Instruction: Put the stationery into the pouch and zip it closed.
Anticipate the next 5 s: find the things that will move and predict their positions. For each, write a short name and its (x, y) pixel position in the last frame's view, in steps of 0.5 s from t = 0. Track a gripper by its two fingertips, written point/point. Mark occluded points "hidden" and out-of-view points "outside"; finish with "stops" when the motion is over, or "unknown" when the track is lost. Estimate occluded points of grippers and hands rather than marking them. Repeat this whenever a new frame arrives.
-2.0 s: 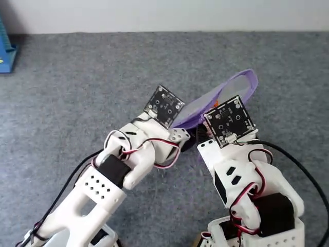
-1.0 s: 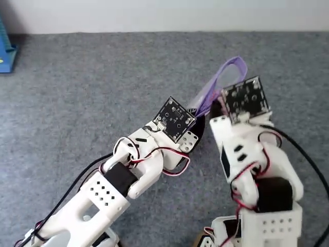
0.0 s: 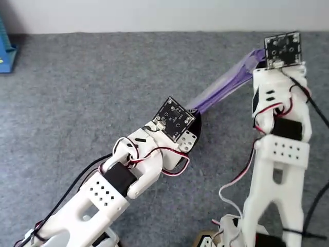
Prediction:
purple mesh zipper pouch: (222, 89) (221, 89) (215, 94) (217, 93) (217, 92) (213, 91) (198, 106) (188, 115) (184, 119) (180, 115) (177, 110)
yellow pen: (218, 86) (215, 87) (208, 91) (209, 88) (210, 86) (211, 77) hidden hidden hidden hidden hidden
left gripper: (196, 109)/(199, 111) (196, 106)/(209, 113) (200, 99)/(228, 116) (209, 101)/(237, 117) (213, 100)/(235, 114) (208, 93)/(215, 96) (189, 102)/(198, 104) (176, 116)/(184, 118) (168, 120)/(177, 122) (142, 123)/(156, 123) (112, 125)/(130, 124)
right gripper: (263, 60)/(270, 59) (259, 56)/(266, 55) (242, 64)/(249, 63) (242, 64)/(248, 63) (242, 64)/(248, 63) (240, 62)/(247, 61) (234, 52)/(240, 50) (231, 50)/(237, 49) (225, 55)/(231, 53) (223, 69)/(229, 67) (221, 86)/(227, 84)

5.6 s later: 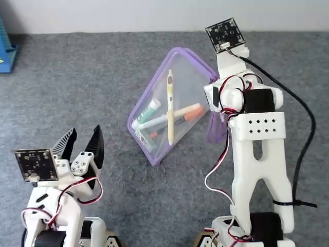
purple mesh zipper pouch: (173, 104) (173, 106) (174, 107) (177, 112) (182, 119) (183, 124) (187, 131) (189, 135) stops
yellow pen: (170, 107) (171, 108) (172, 109) (175, 115) (179, 121) (180, 126) (193, 137) (203, 144) stops
white and cream pen: (169, 117) (169, 118) (169, 119) (171, 123) (173, 129) (174, 133) (180, 138) (184, 141) stops
orange and black marker: (177, 123) (177, 124) (177, 125) (178, 131) (179, 137) (178, 143) (181, 146) (184, 148) stops
green and white glue stick: (146, 114) (146, 115) (147, 115) (150, 117) (153, 119) (155, 121) (159, 123) (161, 125) stops
left gripper: (75, 128)/(99, 124) (72, 133)/(96, 129) (69, 139)/(93, 135) (69, 141)/(93, 136) (71, 141)/(94, 137) (74, 144)/(96, 140) (78, 148)/(98, 145) (83, 155)/(102, 152) (94, 163)/(106, 161) (103, 167)/(108, 166) (103, 167)/(108, 165)
right gripper: (220, 105)/(226, 104) (219, 106)/(225, 105) (219, 107)/(225, 106) (224, 115)/(230, 115) (230, 126)/(237, 126) (233, 134)/(242, 134) (236, 146)/(249, 146) (235, 160)/(252, 160) (231, 167)/(244, 166) (230, 168)/(238, 167) (229, 167)/(236, 166)

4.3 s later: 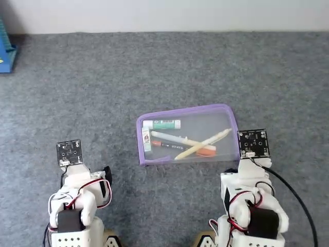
right gripper: (230, 169)/(239, 168) (229, 167)/(237, 166) (227, 167)/(233, 166) (221, 172)/(226, 171) (214, 177)/(218, 175) stops

